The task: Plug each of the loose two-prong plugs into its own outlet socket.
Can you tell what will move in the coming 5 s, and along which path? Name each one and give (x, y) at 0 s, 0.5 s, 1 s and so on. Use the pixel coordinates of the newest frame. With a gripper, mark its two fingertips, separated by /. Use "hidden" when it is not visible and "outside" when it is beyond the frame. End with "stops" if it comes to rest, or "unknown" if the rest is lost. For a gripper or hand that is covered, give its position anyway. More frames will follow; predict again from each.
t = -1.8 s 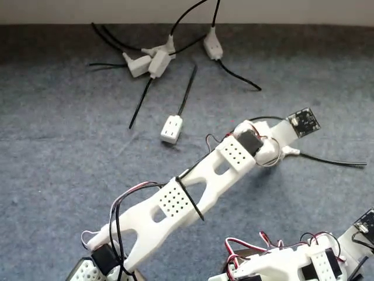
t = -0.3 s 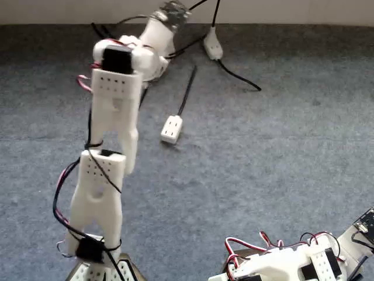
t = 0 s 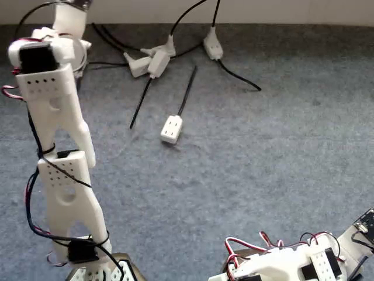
white two-prong plug with black cord: (79, 69) (79, 69) (79, 69) (79, 69) (89, 91) (49, 90) (67, 149) (44, 189) stops
left gripper: (71, 68)/(84, 70) (36, 79)/(49, 80) (56, 97)/(72, 97) (66, 101)/(80, 101) (78, 105)/(84, 108) (36, 107)/(42, 111) (43, 159)/(49, 164) (25, 202)/(33, 207) (26, 203)/(36, 210) (30, 190)/(44, 199) (33, 179)/(47, 188)

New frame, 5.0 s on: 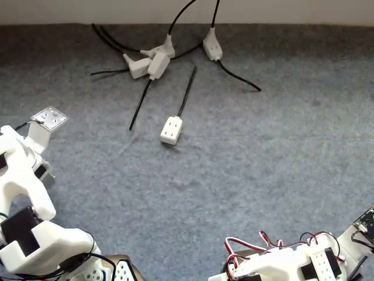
white two-prong plug with black cord: (44, 189) (44, 189) (47, 190) (45, 189) (45, 188) (40, 184) (38, 182) (38, 180) (39, 179) (39, 173) (39, 166)
left gripper: (33, 179)/(47, 188) (34, 184)/(49, 193) (40, 187)/(51, 196) (39, 185)/(48, 194) (39, 185)/(48, 193) (35, 181)/(45, 189) (34, 179)/(43, 188) (34, 177)/(43, 186) (34, 176)/(44, 184) (34, 170)/(44, 178) (34, 163)/(43, 170)

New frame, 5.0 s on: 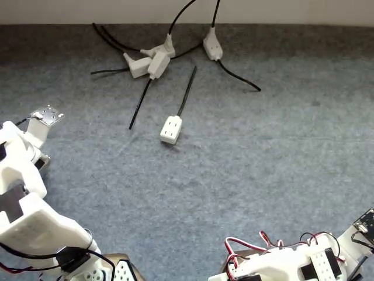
white two-prong plug with black cord: (39, 166) (65, 144) (111, 140) (159, 139) (192, 148) (197, 155) (197, 155) hidden hidden (197, 150) (198, 151)
left gripper: (34, 163)/(43, 170) (61, 142)/(70, 149) (106, 136)/(115, 144) (153, 135)/(165, 143) (186, 146)/(201, 149) (191, 153)/(206, 156) (191, 153)/(206, 156) (191, 153)/(205, 156) (188, 150)/(199, 155) (190, 149)/(200, 154) (192, 149)/(202, 154)
right gripper: (330, 256)/(335, 261) (329, 255)/(334, 260) (326, 252)/(331, 257) (315, 240)/(320, 245) (310, 199)/(315, 203) (286, 124)/(292, 123) (196, 132)/(200, 129) (160, 165)/(165, 160) (179, 143)/(185, 139) (207, 134)/(213, 131) (227, 98)/(233, 97)

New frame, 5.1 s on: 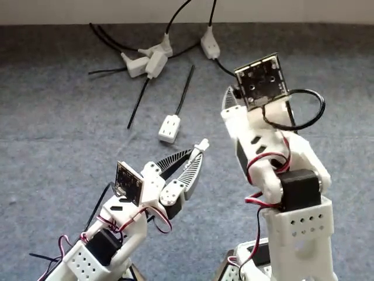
white two-prong plug with black cord: (198, 151) (198, 156) (194, 152) (186, 147) (166, 149) (154, 153) (146, 157) (129, 152) (131, 124) hidden hidden
left gripper: (193, 150)/(202, 155) (193, 153)/(203, 157) (190, 148)/(199, 153) (182, 143)/(191, 148) (163, 144)/(173, 148) (150, 148)/(161, 150) (142, 153)/(153, 155) (125, 146)/(135, 148) (126, 121)/(135, 124) (153, 110)/(158, 116) (166, 116)/(167, 124)
right gripper: (230, 87)/(237, 86) (207, 122)/(213, 119) (245, 116)/(251, 114) (287, 113)/(293, 112) (281, 163)/(286, 165) (280, 178)/(286, 180) (283, 168)/(288, 170) (286, 164)/(291, 165) (288, 162)/(293, 163) stops

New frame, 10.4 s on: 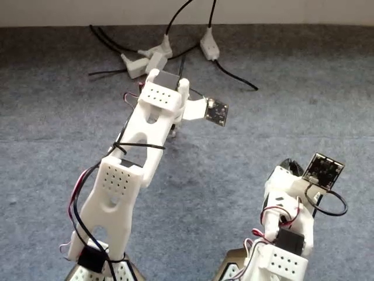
white two-prong plug with black cord: hidden hidden hidden (168, 124) (168, 124) (168, 124) (168, 124) (168, 123) (169, 116) (173, 86) (178, 44)
white outlet socket with black cord: (171, 122) (171, 123) (172, 123) (172, 123) (172, 123) (172, 123) (172, 123) (173, 123) (174, 118) (179, 89) (188, 47)
left gripper: (170, 119)/(168, 128) (167, 105)/(172, 112) (163, 92)/(175, 97) (160, 78)/(178, 81) (123, 59)/(148, 62) (121, 90)/(147, 93) (143, 122)/(166, 125) (158, 126)/(178, 131) (162, 120)/(180, 124) (168, 90)/(186, 95) (177, 44)/(197, 51)

